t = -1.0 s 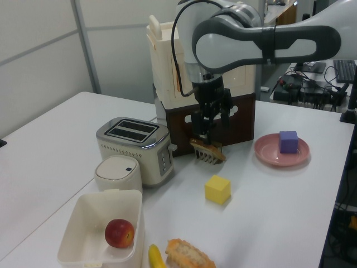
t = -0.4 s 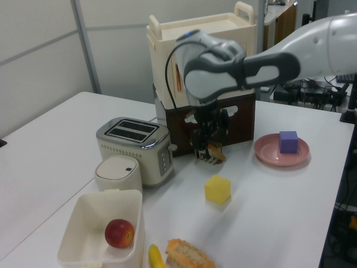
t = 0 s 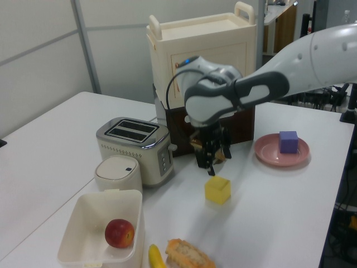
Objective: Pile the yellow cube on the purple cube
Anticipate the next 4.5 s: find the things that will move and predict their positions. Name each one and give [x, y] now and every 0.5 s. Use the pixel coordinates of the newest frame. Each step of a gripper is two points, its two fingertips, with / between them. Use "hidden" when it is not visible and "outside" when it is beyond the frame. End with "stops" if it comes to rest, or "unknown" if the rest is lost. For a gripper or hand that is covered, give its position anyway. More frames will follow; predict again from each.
yellow cube: [218, 190] [219, 189] [230, 164] [263, 137] [281, 130] [286, 130] [289, 128] [292, 125] stops
gripper: [227, 159]/[212, 175] [227, 176]/[214, 193] [228, 165]/[220, 175] [269, 129]/[261, 137] [290, 126]/[283, 133] [293, 124]/[283, 132] [293, 126]/[285, 132] [298, 122]/[290, 128] [299, 117]/[287, 128] [282, 106]/[268, 116]

